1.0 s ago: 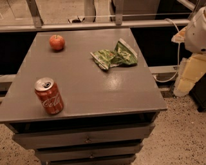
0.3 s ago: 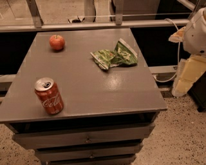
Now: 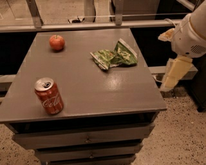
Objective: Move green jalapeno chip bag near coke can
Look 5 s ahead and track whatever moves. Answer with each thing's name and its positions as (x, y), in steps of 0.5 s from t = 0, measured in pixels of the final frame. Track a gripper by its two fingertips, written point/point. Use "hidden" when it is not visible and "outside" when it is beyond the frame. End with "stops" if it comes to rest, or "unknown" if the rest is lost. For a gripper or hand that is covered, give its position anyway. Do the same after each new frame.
green jalapeno chip bag: (115, 56) (115, 56) (115, 56) (115, 56) (115, 56) (112, 55) (110, 53) (109, 50) (107, 47) (100, 55) (93, 64)
robot gripper: (163, 90)/(158, 38) (148, 79)/(147, 35) (131, 68)/(135, 31) (126, 66)/(133, 33) (121, 64)/(130, 35) (118, 62)/(125, 42) (115, 59)/(119, 49) (115, 52)/(117, 46) (114, 49)/(116, 42) (106, 56)/(109, 50) (99, 64)/(101, 57)

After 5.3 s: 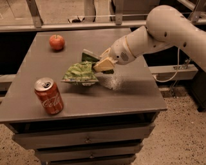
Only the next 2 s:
green jalapeno chip bag: (88, 69) (86, 75) (86, 81) stops
robot gripper: (94, 69)/(96, 62) (90, 75)/(93, 64) (86, 83)/(92, 62) (98, 81)/(102, 51) (110, 78)/(111, 40)

